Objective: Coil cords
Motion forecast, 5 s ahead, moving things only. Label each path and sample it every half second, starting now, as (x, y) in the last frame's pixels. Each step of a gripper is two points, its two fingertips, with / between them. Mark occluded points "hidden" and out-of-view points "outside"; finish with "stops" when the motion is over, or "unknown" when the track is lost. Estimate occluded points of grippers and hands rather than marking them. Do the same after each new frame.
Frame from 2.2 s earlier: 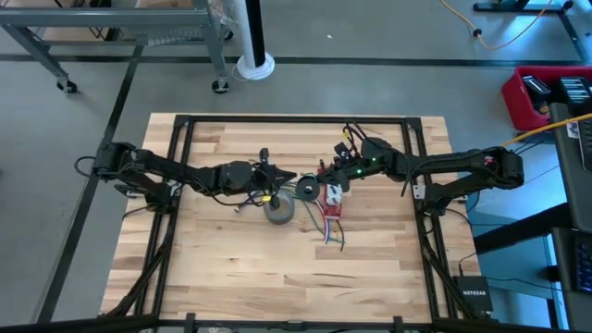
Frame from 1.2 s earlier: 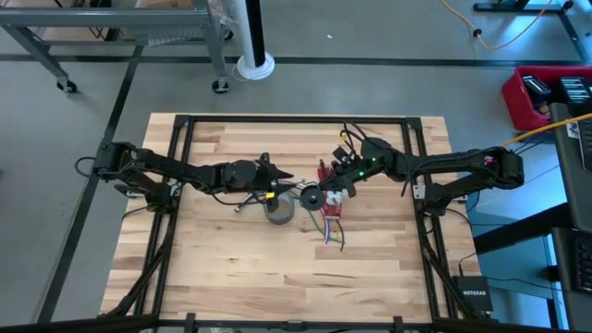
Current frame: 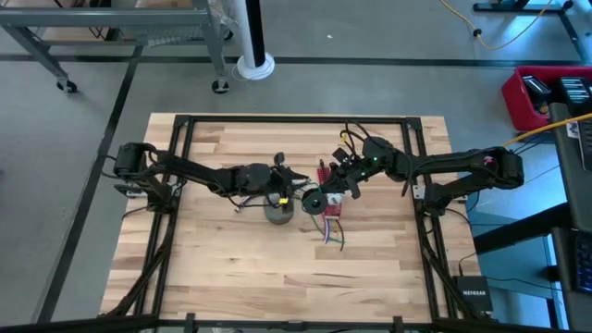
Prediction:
black wire spool: (314, 202) (313, 199) (309, 180) (309, 176) (310, 177) (310, 166) (311, 149) (311, 135) (309, 140) (307, 153) (306, 164)
green wire: (304, 190) (304, 185) (303, 177) (295, 169) (286, 161) (287, 164) (295, 172) (292, 171) (276, 165) (265, 168) (255, 171)
robot's left gripper: (308, 178)/(309, 182) (305, 170)/(305, 170) (297, 171)/(297, 171) (290, 184)/(290, 184) (257, 153)/(257, 153) (277, 142)/(277, 142) (282, 172)/(282, 172) (272, 187)/(272, 187) (245, 176)/(245, 176) (229, 170)/(229, 170) (218, 167)/(218, 167)
robot's right gripper: (317, 192)/(317, 192) (315, 189)/(315, 189) (314, 173)/(314, 173) (312, 158)/(312, 158) (315, 168)/(315, 168) (317, 162)/(317, 162) (318, 143)/(318, 143) (321, 131)/(321, 131) (319, 135)/(319, 135) (313, 146)/(314, 146) (312, 157)/(312, 157)

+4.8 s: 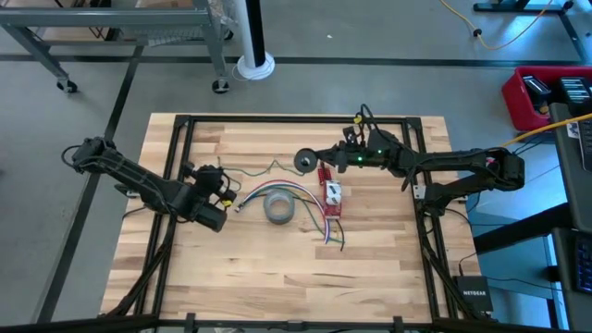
black wire spool: (305, 161) (306, 167) (307, 173) stops
green wire: (258, 169) (252, 174) (246, 178) (268, 192) (271, 197) stops
robot's left gripper: (223, 168)/(223, 168) (212, 174)/(212, 174) (207, 174)/(208, 174) (210, 188)/(216, 190) (226, 184)/(232, 187) (234, 186)/(240, 190) (252, 186)/(256, 193) (263, 177)/(267, 185) (268, 173)/(271, 181) (270, 165)/(272, 174) (269, 162)/(272, 170)
robot's right gripper: (312, 155)/(312, 155) (312, 159)/(312, 159) (313, 167)/(313, 167) stops

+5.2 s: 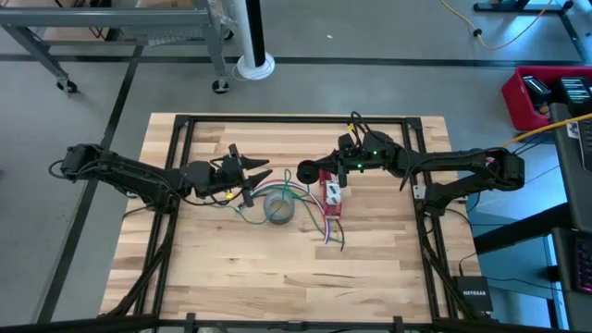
black wire spool: (308, 172) (308, 173) (308, 172) (307, 166) (305, 163) (306, 154) (314, 132) (311, 134) (310, 147) (309, 155) (308, 157)
green wire: (267, 199) (267, 199) (267, 199) (267, 198) (267, 197) (268, 194) (271, 184) (272, 182) (272, 186) stops
robot's left gripper: (269, 162)/(272, 170) (281, 162)/(282, 170) (300, 159)/(302, 167) (297, 159)/(298, 167) (296, 161)/(298, 169) (295, 155)/(297, 163) (293, 148)/(296, 156) (294, 161)/(296, 169) (292, 162)/(294, 170) (280, 161)/(283, 169) (290, 159)/(292, 167)
robot's right gripper: (313, 164)/(313, 164) (313, 166)/(313, 166) (313, 167)/(313, 166) (313, 158)/(313, 158) (312, 154)/(312, 154) (313, 146)/(313, 146) (323, 127)/(323, 127) (320, 128)/(320, 127) (318, 137)/(318, 137) (315, 149)/(315, 149) (313, 153)/(313, 153)

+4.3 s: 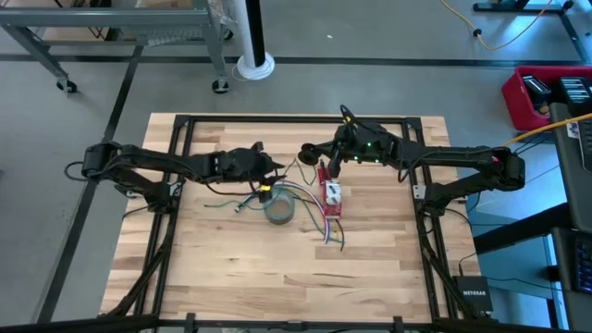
black wire spool: (309, 154) (308, 156) (308, 158) (307, 160) (307, 160) (307, 160) (307, 159) (308, 164) (310, 168) (307, 164) (308, 152)
green wire: (272, 188) (272, 189) (272, 190) (272, 191) (272, 191) (272, 191) (269, 191) (267, 186) (271, 169) (275, 161) (278, 158)
robot's left gripper: (284, 167)/(286, 175) (286, 160)/(288, 168) (291, 158)/(294, 166) (295, 165)/(297, 174) (296, 162)/(298, 171) (297, 165)/(299, 174) (295, 163)/(295, 164) (280, 147)/(280, 147) (273, 122)/(273, 122) (280, 122)/(280, 122) (266, 123)/(266, 123)
robot's right gripper: (315, 147)/(315, 147) (314, 151)/(314, 151) (313, 153)/(313, 153) (313, 153)/(313, 153) (313, 153)/(313, 153) (313, 154)/(313, 154) (313, 153)/(313, 153) (313, 156)/(313, 156) (317, 165)/(317, 164) (313, 158)/(313, 158) (315, 146)/(315, 146)

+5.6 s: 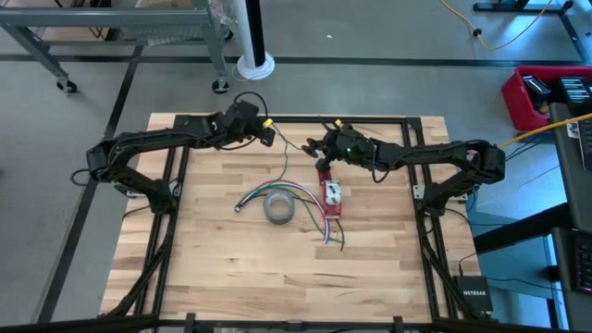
black wire spool: (311, 148) (306, 147) (314, 144) (308, 146) (302, 147) (295, 145) (289, 141) (291, 140) (291, 139) (289, 140) (285, 138)
green wire: (278, 154) (278, 149) (277, 142) (282, 147) (287, 152) (289, 158) (290, 163) (291, 166) (292, 170) stops
robot's left gripper: (265, 121)/(265, 121) (277, 114)/(277, 114) (272, 105)/(272, 105) (285, 125)/(285, 125) (290, 120)/(290, 120) (297, 139)/(297, 139) (291, 139)/(291, 139) (285, 153)/(286, 154) (271, 158)/(276, 165) (281, 160)/(285, 164) (285, 158)/(288, 160)
robot's right gripper: (317, 144)/(317, 144) (310, 142)/(310, 142) (315, 139)/(315, 139) (321, 130)/(321, 130) (313, 138)/(313, 138) (300, 141)/(300, 141) (292, 140)/(292, 140) (299, 132)/(300, 132) (300, 133)/(300, 133) (299, 133)/(299, 132) (291, 133)/(291, 133)

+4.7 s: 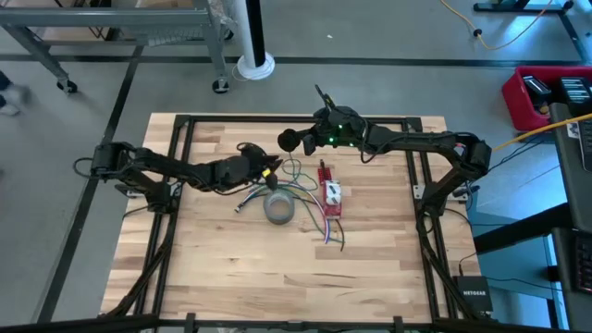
black wire spool: (289, 141) (282, 137) (279, 132) (279, 133) (275, 136) (276, 133) (282, 133) (293, 143) (303, 154) (301, 148) (299, 143)
green wire: (295, 176) (295, 169) (293, 163) (292, 163) (287, 164) (286, 162) (286, 157) (287, 153) (288, 150) (287, 145) (286, 141)
robot's left gripper: (279, 157)/(283, 160) (287, 155)/(290, 158) (287, 154)/(290, 157) (286, 151)/(289, 153) (284, 147)/(287, 150) (285, 149)/(286, 149) (280, 155)/(281, 155) (277, 150)/(277, 150) (285, 147)/(285, 147) (289, 138)/(289, 138) (288, 141)/(289, 141)
robot's right gripper: (295, 134)/(295, 134) (290, 130)/(290, 129) (288, 125)/(288, 124) (287, 126)/(287, 126) (283, 130)/(283, 130) (284, 126)/(284, 126) (292, 123)/(292, 123) (306, 141)/(306, 141) (311, 148)/(311, 148) (314, 145)/(314, 145) (308, 143)/(309, 143)

